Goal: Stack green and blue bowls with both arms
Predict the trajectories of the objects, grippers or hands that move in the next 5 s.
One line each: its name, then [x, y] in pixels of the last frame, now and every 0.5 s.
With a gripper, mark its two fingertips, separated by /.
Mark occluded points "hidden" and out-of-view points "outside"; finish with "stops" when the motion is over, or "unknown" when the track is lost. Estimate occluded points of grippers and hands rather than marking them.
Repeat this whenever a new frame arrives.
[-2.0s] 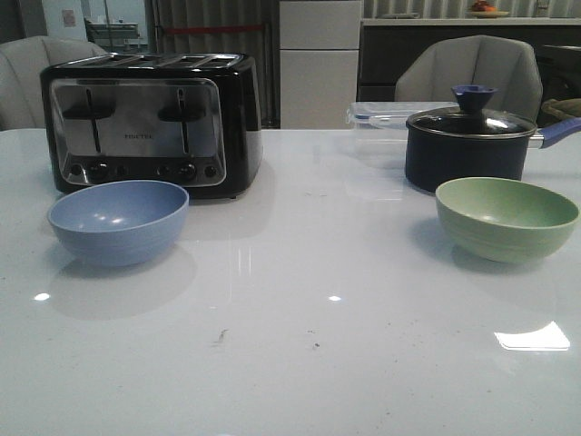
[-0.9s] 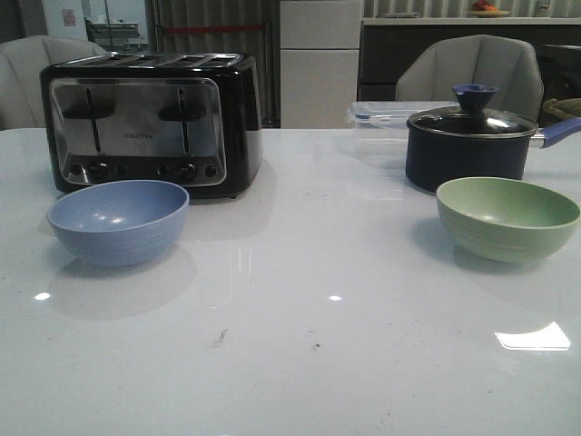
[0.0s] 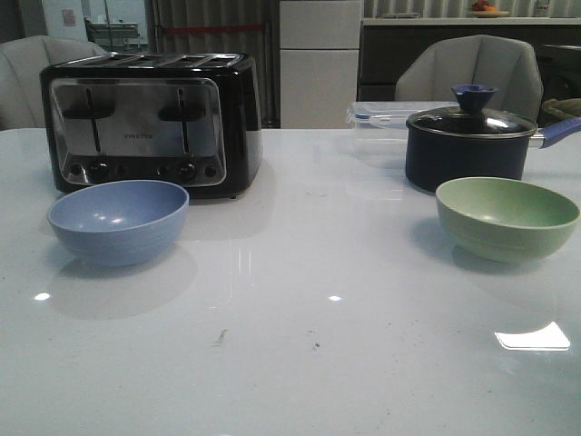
green bowl: [507, 219] [507, 219] [507, 219] [495, 214] [435, 190] [370, 214] [302, 268] [293, 274] stops
robot's left gripper: outside outside outside outside outside outside outside outside outside outside/[51, 183] [49, 225]/[83, 225]
robot's right gripper: outside outside [561, 185]/outside [556, 221]/outside [515, 178]/[534, 178] [362, 224]/[379, 222] [329, 246]/[369, 240] [365, 125]/[419, 116] [491, 113]/[548, 103] [498, 122]/[555, 110] [498, 123]/[555, 111]

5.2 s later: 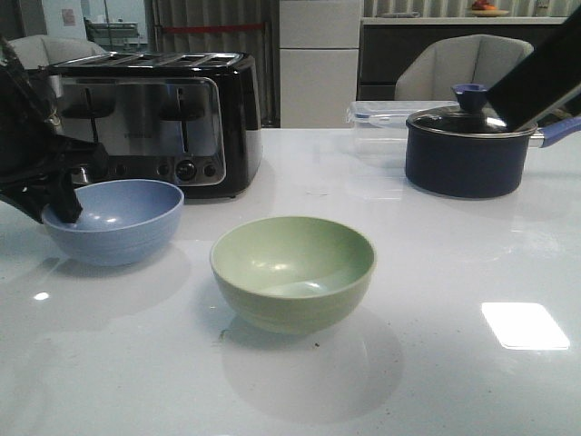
blue bowl: [113, 223] [107, 153] [177, 186] [248, 222] [291, 243] stops
robot's left gripper: [60, 226]/[77, 226] [57, 148]/[70, 148] [200, 128]/[212, 128] [236, 213]/[248, 215] [222, 186]/[259, 192] [18, 4]/[61, 13] outside outside outside outside outside
robot's right gripper: [498, 123]/[555, 111] [498, 123]/[555, 111] [498, 123]/[555, 111] [498, 123]/[555, 111] [498, 123]/[555, 111] [498, 123]/[555, 111] [509, 138]/[565, 125] [532, 144]/outside [550, 136]/[567, 128] stops

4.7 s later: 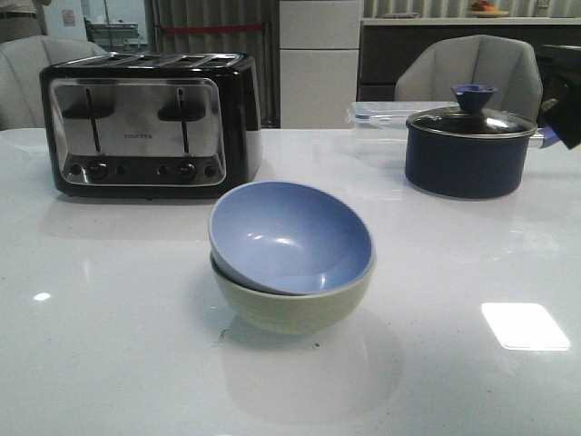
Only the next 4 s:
robot's right gripper: [552, 138]/[569, 130] [552, 138]/[569, 130] [552, 139]/[570, 131] [552, 139]/[570, 131] [552, 139]/[570, 131] outside outside outside outside

